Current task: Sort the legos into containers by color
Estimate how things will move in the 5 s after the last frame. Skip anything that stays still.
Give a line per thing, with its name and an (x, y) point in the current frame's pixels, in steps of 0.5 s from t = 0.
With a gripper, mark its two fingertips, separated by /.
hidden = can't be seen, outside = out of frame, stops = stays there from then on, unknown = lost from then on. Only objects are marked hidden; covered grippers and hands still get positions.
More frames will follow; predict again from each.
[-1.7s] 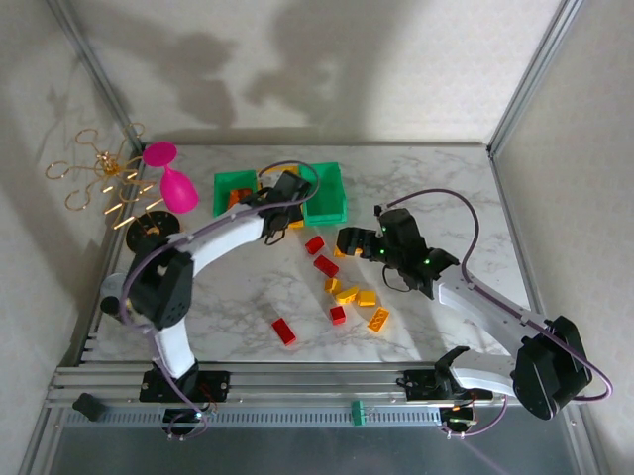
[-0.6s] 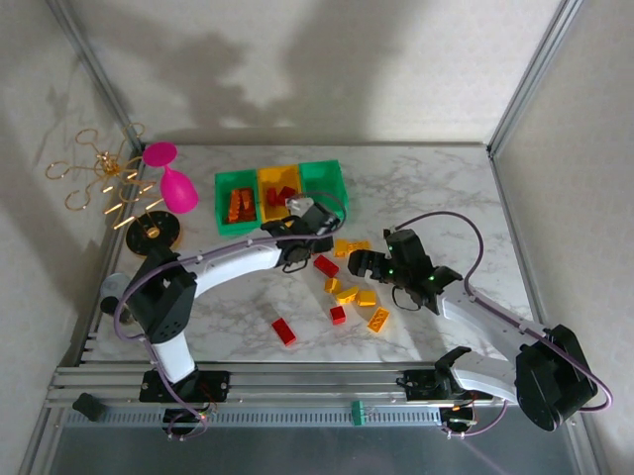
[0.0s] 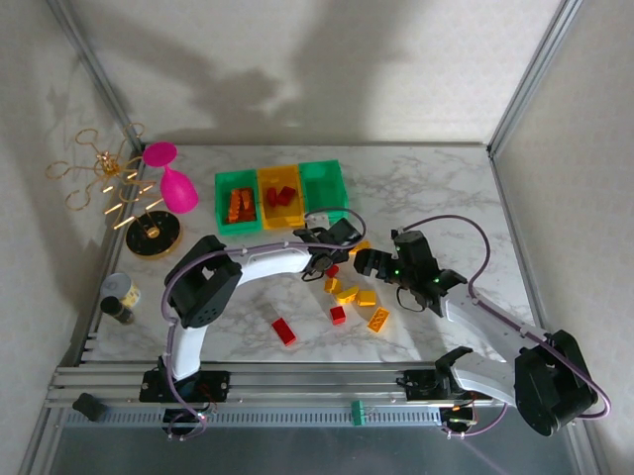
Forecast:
robot's left gripper: (307, 251)/(336, 246) (301, 244)/(326, 237) (307, 240)/(325, 235) (304, 244)/(324, 238) (306, 248)/(322, 244) (301, 217)/(317, 212) (277, 191)/(293, 186) (275, 195)/(297, 188) (300, 251)/(326, 245) (313, 267)/(338, 261) (322, 264)/(335, 261)
robot's right gripper: (360, 259)/(389, 266) (362, 257)/(391, 265) (364, 256)/(393, 264) (363, 256)/(392, 263) (364, 254)/(393, 262) (358, 246)/(386, 252) (354, 236)/(382, 242) (356, 238)/(384, 244) (367, 254)/(396, 263) (379, 261)/(406, 272) (379, 262)/(406, 273)

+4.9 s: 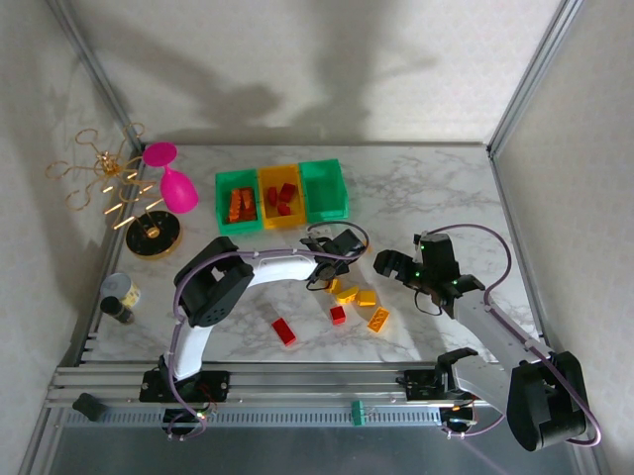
robot's left gripper: (321, 265)/(337, 261) (319, 256)/(328, 254) (282, 199)/(291, 196) (273, 183)/(288, 178) (267, 178)/(287, 171) (272, 255)/(295, 248) (285, 305)/(312, 299) (269, 326)/(297, 317) (276, 329)/(292, 324) (283, 306)/(293, 302) (275, 208)/(285, 204)
robot's right gripper: (379, 262)/(406, 274) (372, 261)/(398, 270) (357, 255)/(382, 262) (354, 243)/(379, 249) (355, 245)/(380, 251) (354, 263)/(380, 268) (353, 288)/(379, 292) (354, 287)/(380, 291) (354, 288)/(380, 293) (354, 281)/(381, 286) (362, 244)/(388, 253)

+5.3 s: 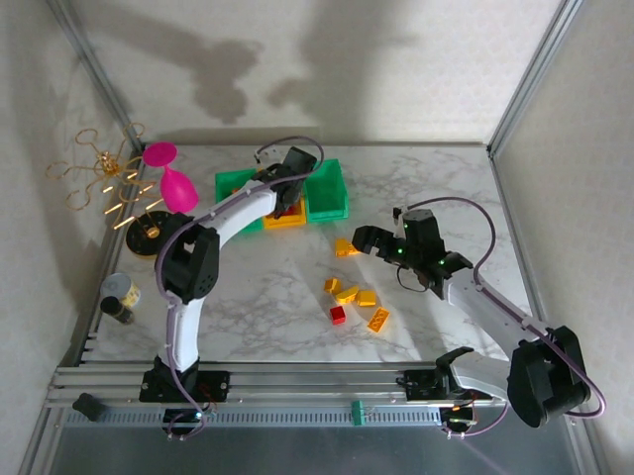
robot's left gripper: (268, 182)/(277, 179) (268, 178)/(284, 173) (266, 181)/(288, 174) (300, 271)/(323, 272) (323, 307)/(348, 311) (329, 312)/(351, 313) (333, 307)/(344, 308) (306, 257)/(318, 255) (279, 193)/(290, 190) (277, 184)/(294, 180) (276, 210)/(298, 205)
robot's right gripper: (356, 237)/(383, 246) (350, 229)/(377, 238) (354, 243)/(382, 252) (368, 271)/(395, 281) (375, 276)/(403, 288) (377, 277)/(405, 289) (375, 274)/(403, 286) (364, 260)/(390, 270) (356, 242)/(381, 252) (356, 239)/(383, 249) (354, 258)/(385, 264)

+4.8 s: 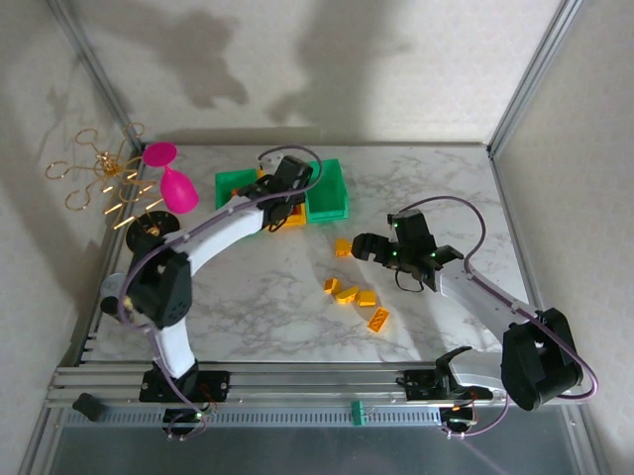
yellow lego brick: (343, 247) hidden (343, 247) (342, 249) (341, 249) hidden (325, 200) stops
robot's left gripper: (273, 190)/(292, 185) (270, 245)/(291, 239) (258, 263)/(282, 254) (255, 266)/(282, 255) (253, 265)/(282, 253) (248, 255)/(280, 241) (249, 251)/(281, 237) (264, 262)/(297, 251) (274, 269)/(308, 259) stops
robot's right gripper: (357, 247)/(386, 256) (347, 264)/(377, 266) (329, 247)/(351, 246) (331, 244)/(346, 242) (331, 236)/(340, 234) (318, 194)/(328, 194) (319, 183)/(336, 182) (344, 216)/(371, 215) (348, 245)/(379, 244) (347, 248)/(372, 247) (349, 247)/(368, 245)

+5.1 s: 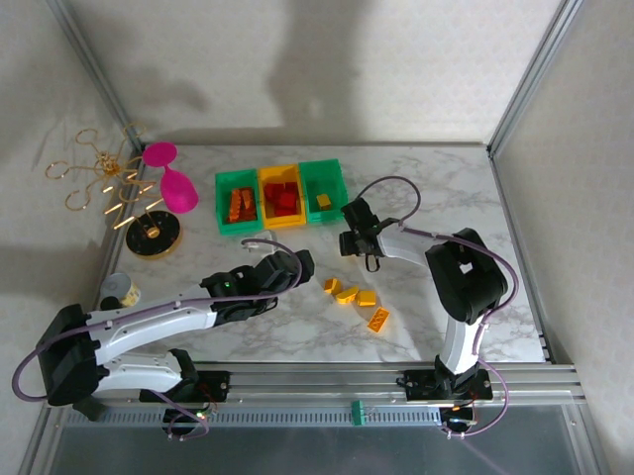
robot's left gripper: (270, 267)/(304, 256) (252, 252)/(284, 238) (250, 245)/(283, 231) (253, 248)/(286, 234) (257, 273)/(291, 261) (251, 283)/(283, 270) (250, 285)/(282, 272) (249, 285)/(281, 272) (247, 279)/(280, 266) (244, 260)/(277, 246) (248, 258)/(281, 244)
robot's right gripper: (348, 246)/(367, 244) (322, 195)/(341, 194) (311, 176)/(334, 175) (317, 192)/(342, 190) (322, 259)/(346, 255) (323, 284)/(346, 273) (327, 291)/(346, 278) (328, 282)/(339, 275) (322, 258)/(332, 253) (319, 189)/(329, 187) (318, 186)/(339, 182)

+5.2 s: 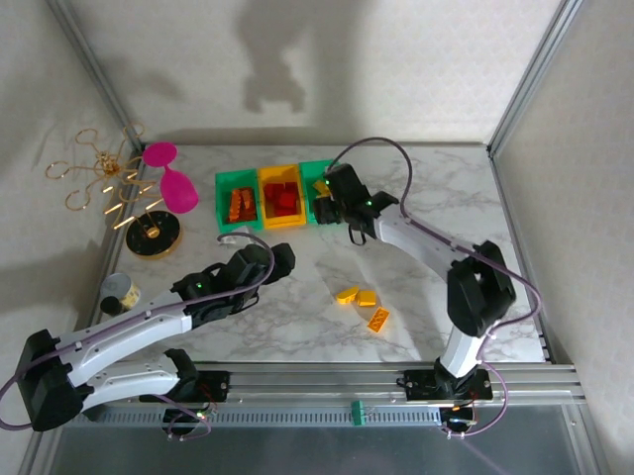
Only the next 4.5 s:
curved yellow lego brick: (347, 295) (347, 295) (347, 295) hidden hidden hidden hidden (319, 188) stops
robot's left gripper: (252, 262)/(285, 250) (257, 284)/(289, 272) (256, 286)/(288, 273) (254, 286)/(286, 273) (245, 271)/(277, 256) (246, 254)/(278, 239) (250, 253)/(283, 238) (266, 268)/(299, 257) (276, 288)/(308, 278) (273, 295)/(305, 285)
robot's right gripper: (321, 209)/(344, 204) (329, 284)/(354, 274) (334, 298)/(359, 288) (334, 292)/(354, 284) (323, 230)/(343, 225) (318, 181)/(340, 178) (319, 177)/(346, 174) (340, 222)/(369, 219) (346, 276)/(378, 272) (355, 300)/(381, 298)

